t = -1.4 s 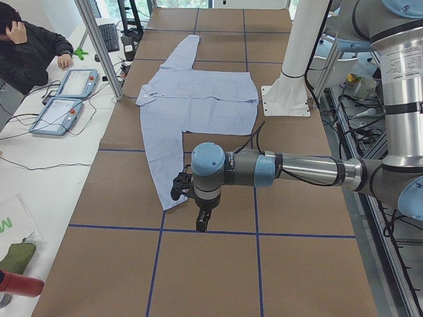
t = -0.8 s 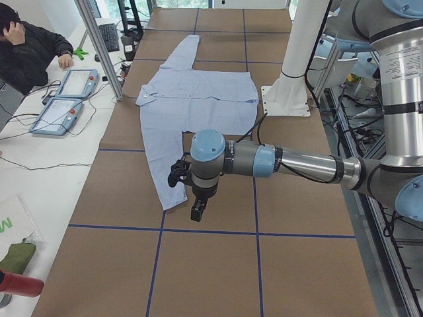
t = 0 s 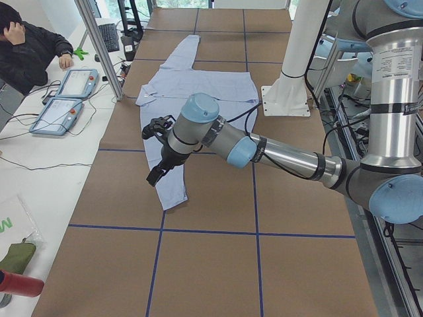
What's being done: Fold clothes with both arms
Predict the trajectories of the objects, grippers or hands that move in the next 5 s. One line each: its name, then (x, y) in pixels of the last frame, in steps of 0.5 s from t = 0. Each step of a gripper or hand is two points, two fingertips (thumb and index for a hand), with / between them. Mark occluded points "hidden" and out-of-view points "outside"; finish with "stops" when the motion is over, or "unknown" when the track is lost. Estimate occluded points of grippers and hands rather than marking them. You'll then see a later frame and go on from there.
robot's left gripper: (151, 184)/(168, 169) (147, 190)/(163, 173) (146, 195)/(162, 178) (151, 193)/(167, 176) (157, 192)/(173, 174) stops
robot's right gripper: (212, 2)/outside (210, 5)/(208, 1) (203, 15)/(203, 11) (197, 27)/(198, 23) (198, 32)/(199, 29) (197, 35)/(198, 32) (196, 37)/(197, 34) (197, 38)/(197, 35) (196, 38)/(197, 38) (193, 37)/(193, 37) (179, 38)/(179, 38)

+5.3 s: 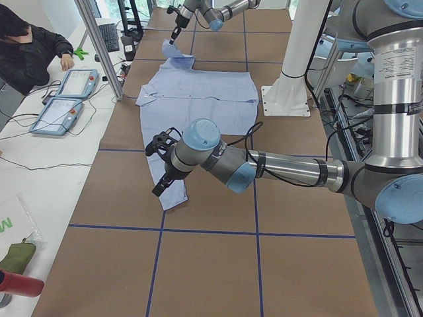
robot's left gripper: (157, 192)/(173, 175) (157, 192)/(173, 175) (157, 192)/(173, 175) (157, 193)/(173, 175) (158, 193)/(173, 175) (156, 190)/(172, 173) (153, 194)/(169, 176) (160, 202)/(171, 182) (172, 203)/(177, 184) (179, 202)/(182, 183) (180, 203)/(182, 186)
robot's right gripper: (171, 45)/(171, 45) (165, 63)/(165, 63) (168, 86)/(168, 86) (174, 96)/(174, 96) (176, 100)/(177, 98) (168, 90)/(174, 82) (165, 54)/(169, 47) (177, 20)/(177, 14) (186, 8)/(184, 2) stops

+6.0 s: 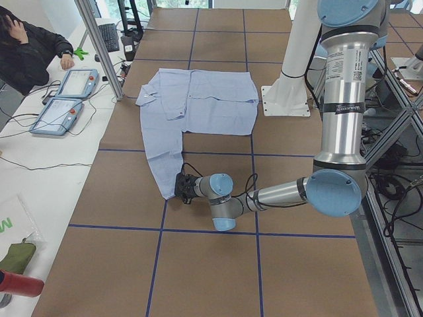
light blue long-sleeved shirt: (189, 113) (190, 110) (192, 107) (194, 104) (196, 102) stops
human hand on the left: (8, 30)/(7, 16) (7, 30)/(5, 16) (7, 30)/(4, 17) (5, 31)/(2, 18) (3, 34)/(0, 22) (3, 38)/(2, 29) (2, 38)/(4, 31) (1, 25)/(4, 15) (1, 28)/(5, 18) (1, 31)/(7, 20) (1, 33)/(8, 22)
robot's left gripper: (179, 190)/(179, 190) (181, 163)/(181, 162) (175, 116)/(176, 116) (175, 82)/(175, 82) (180, 70)/(180, 70) (185, 70)/(185, 70) (194, 70)/(194, 69) (198, 71)/(200, 65) (194, 79)/(200, 67) (194, 84)/(203, 72) (207, 103)/(215, 90)
robot's right gripper: (187, 6)/(185, 0) (187, 6)/(185, 0) (187, 6)/(185, 0) (187, 6)/(185, 0) (187, 6)/(185, 0) (187, 6)/(185, 0) (187, 6)/(185, 0) (187, 6)/(185, 0) (188, 10)/(188, 5) (200, 28)/(202, 23) (225, 44)/(227, 38)

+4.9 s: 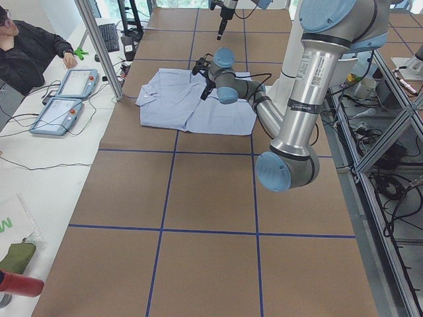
human hand on the left: (1, 32)/(8, 22) (2, 33)/(9, 24) (2, 34)/(9, 25) (3, 35)/(10, 27) (3, 36)/(12, 30) (4, 38)/(13, 32) (3, 40)/(13, 35) stops
robot's left gripper: (204, 98)/(212, 85) (221, 113)/(224, 99) (239, 125)/(241, 112) (244, 132)/(245, 119) (244, 134)/(245, 124) (245, 136)/(245, 127) (245, 136)/(245, 128) (246, 135)/(245, 129) (246, 135)/(246, 130) (248, 135)/(247, 130) (249, 134)/(249, 132)
robot's right gripper: (218, 41)/(220, 35) (233, 50)/(235, 44) (235, 52)/(237, 47) stops

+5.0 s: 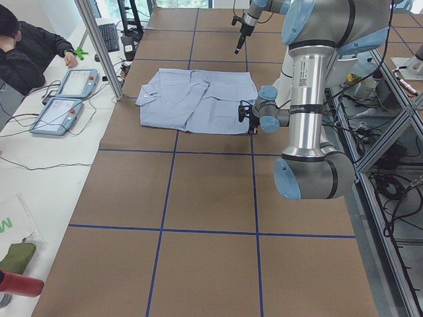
robot's left gripper: (249, 134)/(249, 132) (249, 129)/(249, 128) (250, 126)/(250, 126) (250, 125)/(250, 125) (250, 125)/(250, 125) (250, 125)/(250, 125) (250, 125)/(250, 125) (250, 125)/(250, 125) (250, 125)/(250, 125) (250, 124)/(250, 124) (255, 109)/(255, 108)
robot's right gripper: (236, 54)/(237, 49) (239, 56)/(240, 51) (243, 62)/(245, 58) (243, 70)/(245, 66) (243, 73)/(245, 69) (245, 74)/(247, 70) (246, 75)/(247, 71) (246, 75)/(248, 72) (246, 75)/(248, 72) (247, 74)/(247, 74) (246, 61)/(246, 61)

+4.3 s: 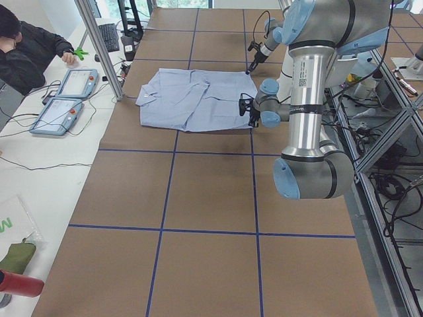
light blue long-sleeved shirt: (198, 100) (198, 96) (197, 96) (197, 99) (197, 102) (195, 103) (193, 102) (192, 102) stops
robot's left gripper: (250, 125)/(250, 125) (251, 119)/(251, 118) (262, 91)/(262, 90) (247, 83)/(247, 83) (210, 97)/(210, 97) (185, 109)/(185, 108) (174, 107)/(174, 106) (166, 116)/(166, 116) (165, 121)/(165, 120) (164, 121)/(164, 119) (169, 124)/(175, 114)
robot's right gripper: (246, 75)/(247, 73) (246, 70)/(246, 70) (248, 46)/(248, 46) (244, 38)/(244, 38) (220, 46)/(220, 45) (194, 49)/(195, 49) (181, 54)/(182, 54) (178, 62)/(178, 62) (178, 62)/(178, 62) (177, 61)/(177, 60) (176, 61)/(179, 57)

